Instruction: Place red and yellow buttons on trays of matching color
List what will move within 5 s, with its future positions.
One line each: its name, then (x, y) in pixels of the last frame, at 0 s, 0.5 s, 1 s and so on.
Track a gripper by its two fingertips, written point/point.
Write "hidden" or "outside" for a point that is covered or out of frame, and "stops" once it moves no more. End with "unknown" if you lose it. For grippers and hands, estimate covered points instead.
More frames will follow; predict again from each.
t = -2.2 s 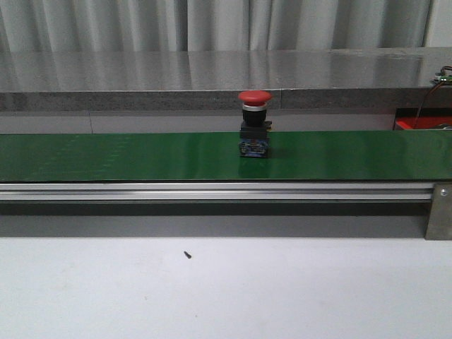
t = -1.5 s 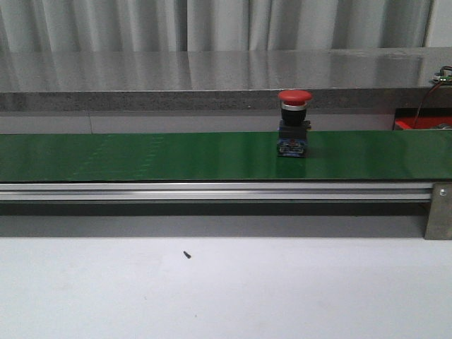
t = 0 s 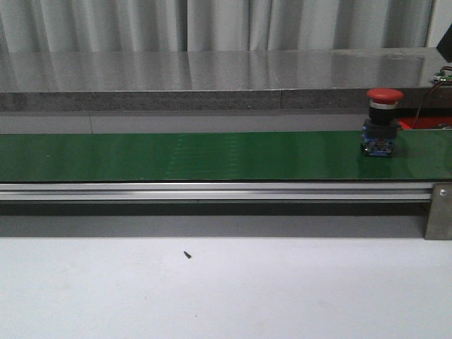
red push button: (382, 123) (403, 123) (423, 122) (441, 103) hidden hidden hidden hidden hidden hidden hidden
robot's right gripper: outside (422, 113)/outside (423, 134)/(446, 130) (447, 89)/outside outside outside outside outside outside outside outside

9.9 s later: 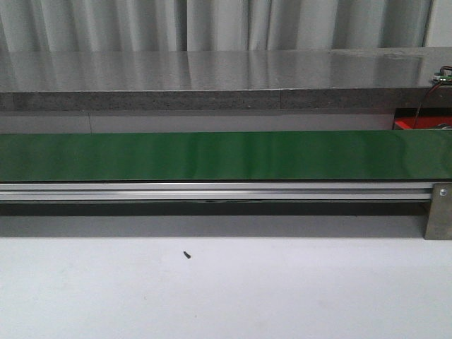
yellow push button: hidden hidden hidden hidden hidden hidden (1, 141) (4, 129) (27, 129) (54, 128) (84, 128)

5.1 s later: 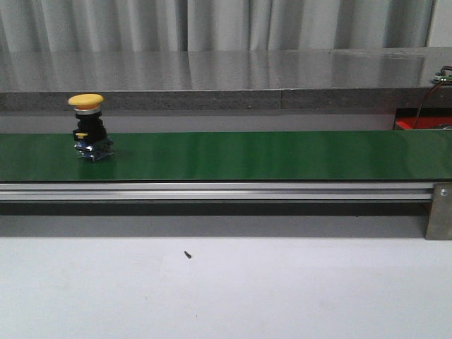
yellow push button: (90, 128) (121, 128) (149, 128) (178, 127) (208, 127) (236, 127) (267, 127) (297, 126) (325, 126) (355, 125) (385, 125)
yellow push button: hidden hidden hidden hidden hidden hidden hidden (37, 130) (64, 129) (93, 129) (121, 129)
robot's right gripper: outside outside outside outside outside outside outside outside outside (437, 41)/outside (391, 92)/(436, 93)

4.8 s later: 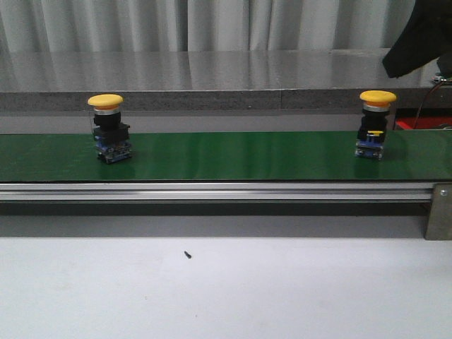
yellow push button: (374, 125) (401, 124) hidden hidden hidden hidden hidden hidden hidden hidden hidden
yellow push button: (110, 129) (136, 129) (163, 129) (191, 129) (219, 129) (247, 128) (275, 128) (303, 128) (334, 127) (364, 127) (395, 127)
robot's right gripper: (400, 77)/(446, 79) (394, 114)/(433, 114) (415, 97)/(441, 97) outside outside outside outside outside outside (435, 99)/outside (403, 111)/(433, 109)

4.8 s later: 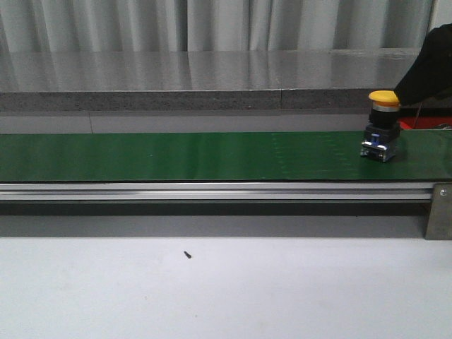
yellow push button: (383, 126) (412, 127) hidden hidden hidden hidden hidden hidden hidden hidden hidden
robot's right gripper: (410, 103)/(442, 101) (399, 124)/(426, 123) (410, 96)/(433, 97) outside outside outside outside outside outside outside outside

